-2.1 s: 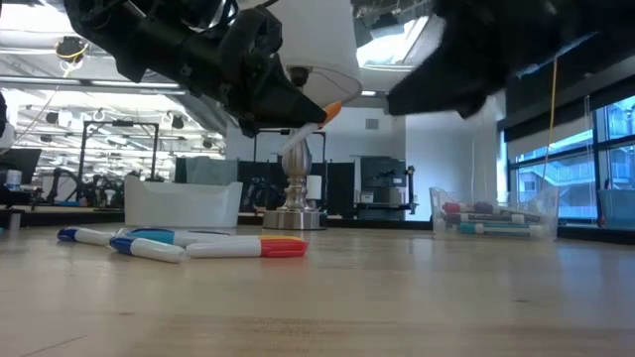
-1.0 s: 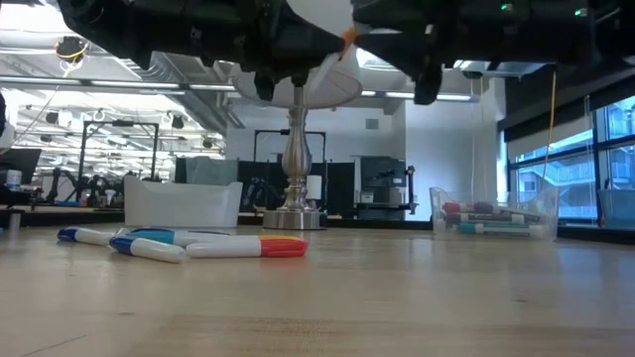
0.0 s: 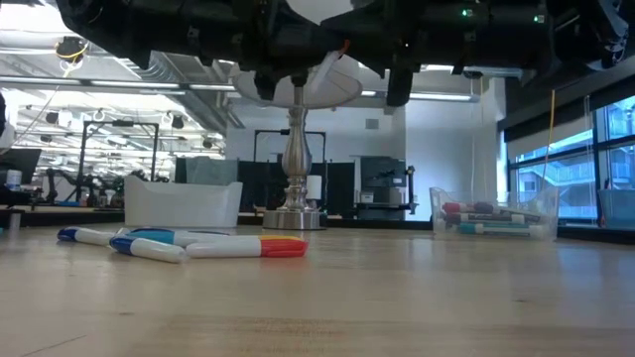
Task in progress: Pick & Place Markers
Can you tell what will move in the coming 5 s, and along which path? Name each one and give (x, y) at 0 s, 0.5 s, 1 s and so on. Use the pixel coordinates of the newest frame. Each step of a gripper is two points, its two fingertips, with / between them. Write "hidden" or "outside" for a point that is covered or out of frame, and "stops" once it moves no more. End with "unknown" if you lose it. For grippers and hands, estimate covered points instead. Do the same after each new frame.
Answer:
orange-capped marker: (327, 64) (405, 84) (482, 103) hidden hidden hidden hidden hidden hidden hidden hidden
black-capped marker: (187, 235) (187, 235) (187, 235) (187, 235) (187, 235) (189, 233) (196, 227) (225, 189) (345, 24) (351, 22) (356, 20)
robot's left gripper: (343, 51)/(344, 46) (339, 73)/(340, 65) (324, 117)/(325, 108) (313, 128)/(312, 119) (295, 146)/(285, 134) (220, 214)/(213, 218) (198, 237)/(195, 241) (252, 195)/(253, 196) (348, 26)/(350, 19) (357, 20)/(359, 13) (359, 18)/(361, 11)
robot's right gripper: (322, 30)/(323, 37) (340, 62)/(341, 66) (496, 50)/(494, 56) outside outside outside outside (532, 75)/(527, 92) outside/(389, 18) outside/(360, 19) (349, 6)/(350, 33)

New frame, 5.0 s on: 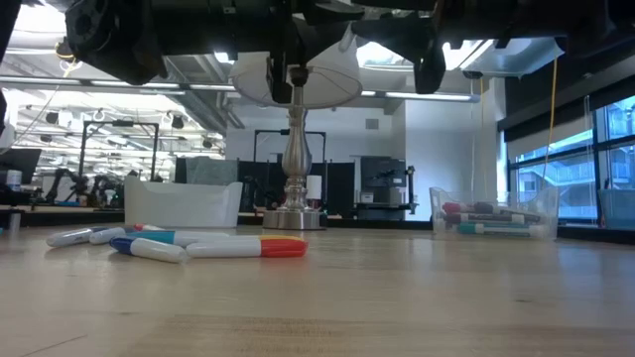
black-capped marker: (356, 20) (357, 17) (357, 17) (359, 24) (445, 61) (552, 97) hidden hidden hidden hidden hidden
red-capped marker: (152, 230) (152, 230) (152, 230) (152, 230) (152, 230) (152, 230) (152, 230) (151, 230) (147, 230) (179, 215) (265, 178)
blue-capped marker: (148, 249) (148, 249) (148, 249) (148, 249) (148, 249) (136, 249) (89, 247) (96, 249) stops
robot's left gripper: (359, 18)/(361, 11) (361, 15)/(363, 8) (363, 11)/(364, 5) (366, 9)/outside (368, 76)/(378, 62) (376, 115)/(376, 106) (300, 197)/(302, 203) (191, 197)/(185, 202) (153, 217)/(142, 224) (145, 243)/(139, 245) (290, 168)/(291, 167)
robot's right gripper: (349, 6)/(350, 33) (356, 16)/(361, 39) (348, 20)/(351, 42) (350, 32)/(350, 36) (424, 69)/(424, 73) outside outside outside (582, 108)/(573, 115) (596, 104)/(584, 111) (431, 122)/(433, 127)

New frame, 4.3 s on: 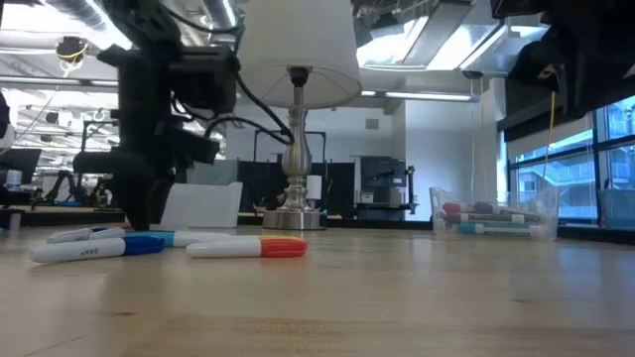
red-capped marker: (145, 230) (231, 193) (316, 156) (402, 119) (402, 112) (521, 73) (601, 48) hidden hidden hidden hidden
robot's left gripper: (151, 234)/(141, 239) (214, 204)/(214, 206) (367, 109)/(370, 106) (407, 124)/(409, 120) (409, 115)/(411, 107) (396, 153)/(404, 137) (336, 104)/(340, 89) (115, 128)/(103, 114) outside outside outside
robot's right gripper: (585, 108)/(574, 114) (492, 119)/(490, 122) (409, 74)/(412, 99) (400, 70)/(404, 99) (399, 88)/(399, 91) (454, 58)/(453, 62) outside outside outside (603, 76)/(559, 91) (608, 73)/(568, 93)

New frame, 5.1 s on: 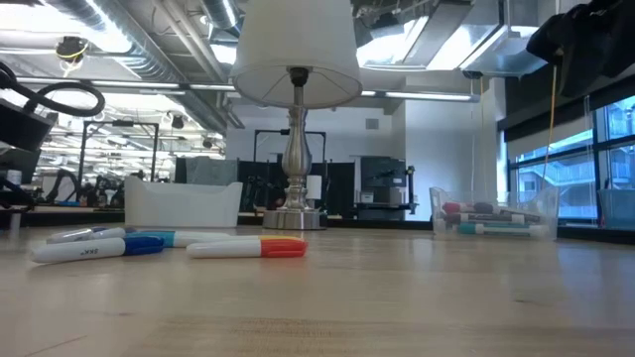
light-blue-capped marker: hidden hidden hidden (242, 88) (325, 105) (338, 118) (337, 115) (340, 116) (349, 108) (359, 91) (361, 85)
robot's left gripper: outside outside (122, 143)/(123, 142) (241, 97)/(243, 96) (329, 113)/(332, 111) (338, 127)/(342, 125) (337, 126)/(340, 124) (339, 126)/(342, 124) (353, 115)/(356, 112) (359, 103)/(362, 100) (364, 90)/(368, 86)
robot's right gripper: (607, 72)/(568, 93) (505, 69)/(493, 77) outside/(449, 6) outside/(410, 23) (391, 0)/(381, 25) outside/(370, 22) (356, 30)/(354, 50) (358, 25)/(353, 46) (357, 24)/(352, 47) (353, 43)/(352, 63) (353, 60)/(352, 69)

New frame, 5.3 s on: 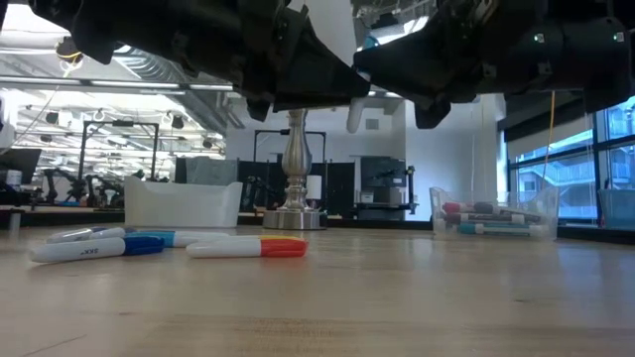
light-blue-capped marker: (361, 83) (398, 90) (458, 93) (577, 79) hidden hidden hidden hidden hidden hidden hidden
yellow-capped marker: (252, 242) (252, 242) (252, 242) (252, 242) (252, 242) (252, 242) (252, 242) (266, 232) (293, 207) (334, 161) (340, 140)
robot's left gripper: (363, 93)/(368, 88) (346, 125)/(356, 119) (332, 156)/(346, 153) (333, 162)/(348, 162) (332, 163)/(347, 164) (335, 180)/(345, 181) (279, 230)/(274, 231) (253, 248)/(251, 251) (301, 208)/(302, 209) (336, 165)/(338, 164) (348, 142)/(351, 140)
robot's right gripper: (353, 67)/(353, 72) (356, 109)/(356, 112) (428, 82)/(427, 86) (576, 75)/(573, 80) outside outside (569, 56)/(549, 74) (532, 64)/(519, 78) (458, 120)/(454, 124) (428, 143)/(429, 144) (365, 121)/(371, 133)

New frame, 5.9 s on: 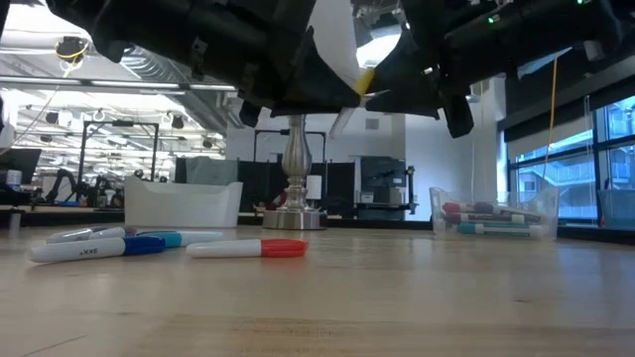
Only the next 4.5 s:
yellow-capped marker: (352, 103) (352, 103) (351, 103) (353, 102) (353, 102) (350, 103) (349, 106) (340, 143) hidden hidden
robot's left gripper: (353, 105)/(357, 102) (351, 106)/(354, 103) (351, 104)/(354, 101) (357, 100)/(360, 97) (353, 103)/(356, 101) (352, 103)/(356, 100) (351, 105)/(356, 102) (346, 109)/(354, 104) (341, 118)/(352, 113) (339, 124)/(350, 119)
robot's right gripper: (357, 90)/(366, 105) (349, 60)/(361, 87) (346, 49)/(358, 79) (339, 93)/(351, 114) (347, 111)/(349, 114) (347, 112)/(347, 112) (347, 111)/(347, 112) (347, 114)/(347, 114) (348, 118)/(348, 118) (351, 125)/(351, 125)

